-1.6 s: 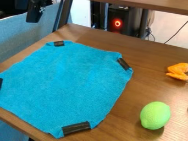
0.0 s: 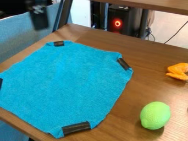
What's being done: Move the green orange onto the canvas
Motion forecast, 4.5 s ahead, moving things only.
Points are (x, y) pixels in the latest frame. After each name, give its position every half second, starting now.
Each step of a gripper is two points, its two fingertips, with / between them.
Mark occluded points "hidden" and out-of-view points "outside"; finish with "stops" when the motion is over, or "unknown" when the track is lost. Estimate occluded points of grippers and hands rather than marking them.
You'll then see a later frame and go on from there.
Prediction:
green citrus fruit: (155, 115) (155, 115) (155, 115) (155, 115) (155, 115) (149, 111) (138, 102) (120, 65) (106, 46) (99, 54)
black robot gripper: (31, 12)/(41, 29) (87, 48)/(99, 66) (125, 77)/(140, 98) (138, 94)/(155, 118) (148, 99)/(164, 123) (141, 97)/(157, 120) (130, 93)/(145, 114) (111, 60)/(127, 75) (97, 43)/(113, 53) (90, 48)/(106, 58)

